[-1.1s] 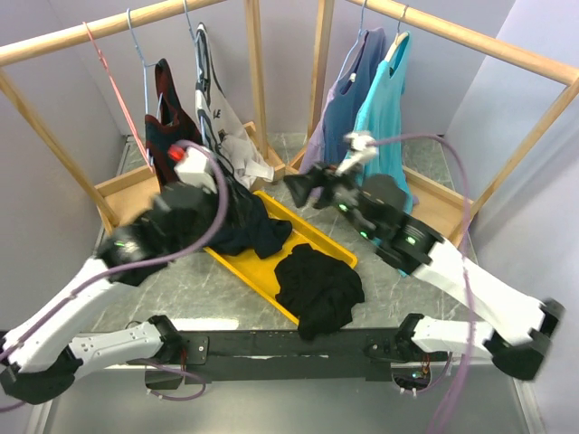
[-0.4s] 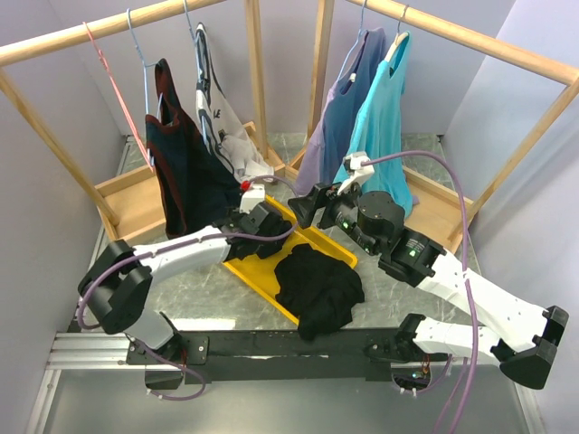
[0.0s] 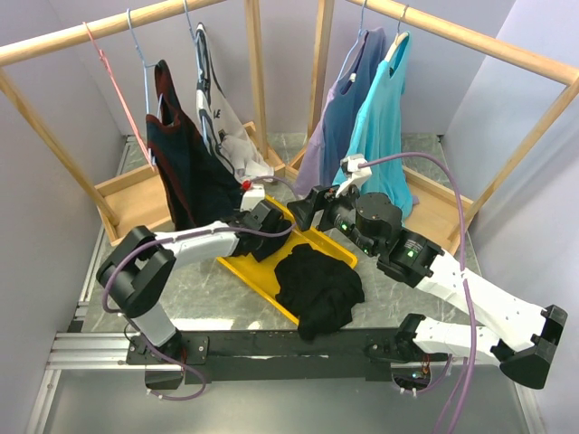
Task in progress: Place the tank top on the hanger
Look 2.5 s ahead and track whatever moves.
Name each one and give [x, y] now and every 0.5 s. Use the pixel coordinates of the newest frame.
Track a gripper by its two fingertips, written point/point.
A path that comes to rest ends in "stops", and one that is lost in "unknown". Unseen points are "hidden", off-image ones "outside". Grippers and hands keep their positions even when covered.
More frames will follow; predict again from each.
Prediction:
dark navy tank top with red trim: [201, 179] [182, 165] [165, 152] stops
white printed tank top: [228, 128] [226, 125] [223, 122] [222, 118] stops
light blue wire hanger: [199, 72] [198, 68] [196, 63] [193, 62] [197, 63] [197, 63]
robot's left gripper: [247, 230]/[247, 230] [208, 183]/[208, 183] [184, 167]/[184, 167] [185, 173]/[199, 166] [197, 191]/[224, 181] [225, 216]/[254, 210]
robot's right gripper: [289, 203]/[314, 196] [288, 203]/[313, 196] [284, 198]/[310, 191] [282, 200]/[307, 193] [278, 205]/[303, 197] [287, 220]/[312, 211]

